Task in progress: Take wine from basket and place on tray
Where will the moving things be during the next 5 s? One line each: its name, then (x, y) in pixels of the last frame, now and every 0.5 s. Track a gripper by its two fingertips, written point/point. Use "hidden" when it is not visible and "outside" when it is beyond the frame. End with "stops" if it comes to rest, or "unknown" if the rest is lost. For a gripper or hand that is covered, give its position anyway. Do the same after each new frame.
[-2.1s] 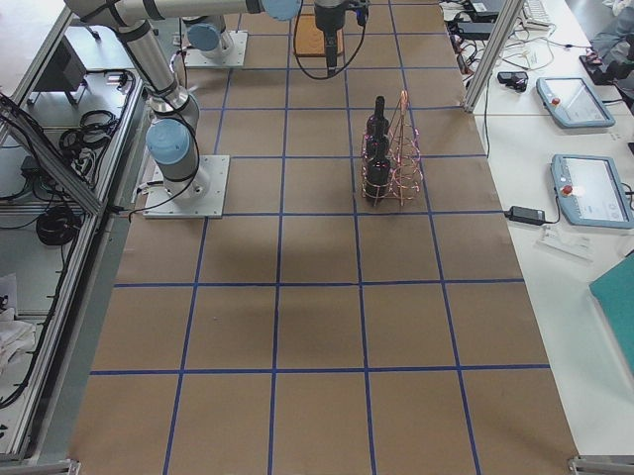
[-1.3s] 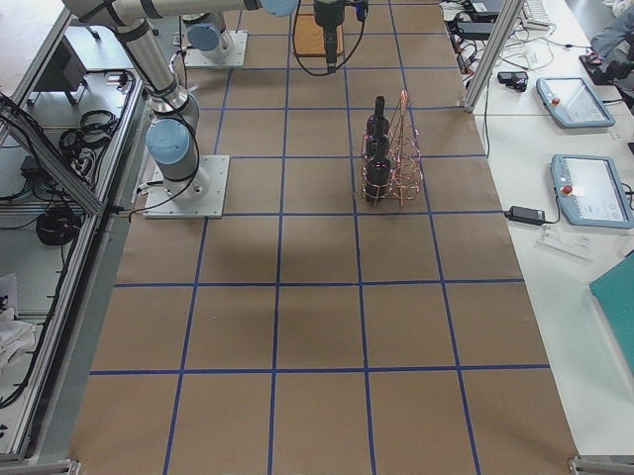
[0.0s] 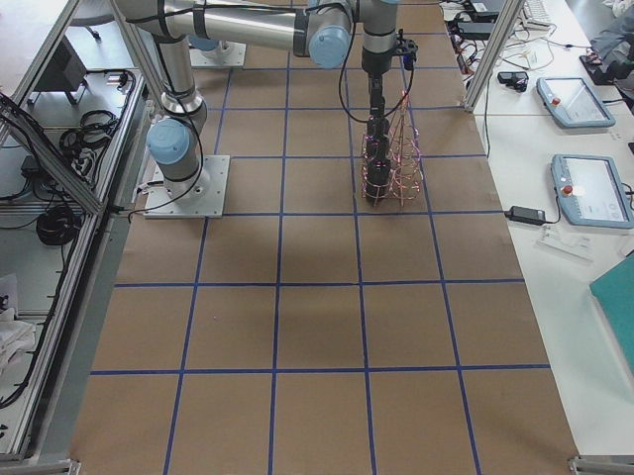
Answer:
dark wine bottle: (377, 151) (377, 151) (377, 151) (377, 145) (374, 114) (354, 90) (334, 66) (324, 55) (320, 52) stops
robot's right gripper: (373, 95)/(374, 115) (378, 113)/(379, 133) (380, 121)/(380, 137) (381, 121)/(382, 129) (377, 83)/(377, 90) (337, 54)/(337, 60) (330, 38)/(328, 44) (325, 30)/(322, 34) (322, 28)/(319, 33) (325, 21)/(317, 32) (332, 18)/(325, 32)

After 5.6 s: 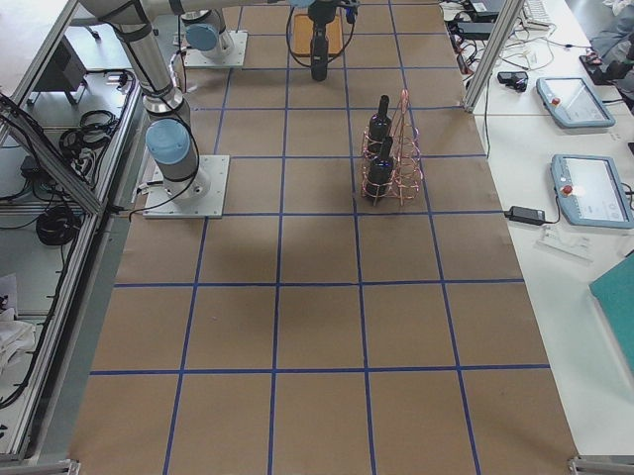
robot's left gripper: outside (315, 3)/(311, 15) (317, 14)/(313, 27) (316, 23)/(313, 34) (316, 28)/(313, 36) (315, 33)/(315, 34) (316, 31)/(315, 34) (317, 22)/(313, 34) (318, 24)/(314, 36) (317, 29)/(315, 36) (317, 31)/(316, 35)
robot's right gripper: (316, 52)/(315, 68) (325, 74)/(326, 91) (344, 63)/(343, 83) (347, 53)/(347, 72) (347, 51)/(347, 70) (345, 50)/(344, 69) (344, 51)/(343, 69) (344, 51)/(343, 70) (344, 52)/(343, 70) (345, 56)/(344, 75) (337, 60)/(337, 78)

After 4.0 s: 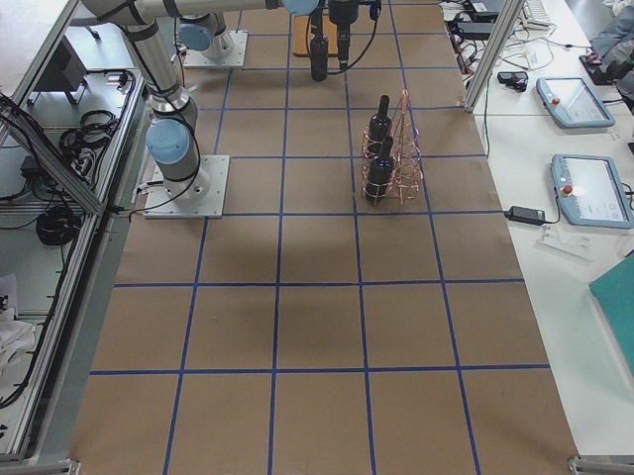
dark wine bottle: (319, 52) (320, 50) (321, 48) (321, 39) (322, 24) (323, 8) (323, 6) (322, 8) (322, 10) stops
robot's left gripper: (318, 24)/(314, 36) (317, 29)/(315, 36) (317, 30)/(316, 34) (322, 13)/(320, 17) outside outside outside outside outside outside outside
robot's right gripper: (344, 52)/(343, 70) (345, 57)/(344, 75) (335, 62)/(335, 80) (322, 57)/(324, 73) (326, 60)/(329, 75) (332, 64)/(335, 79) (344, 58)/(346, 74) (355, 59)/(355, 77) (349, 36)/(347, 54) (344, 31)/(346, 50) (343, 50)/(344, 69)

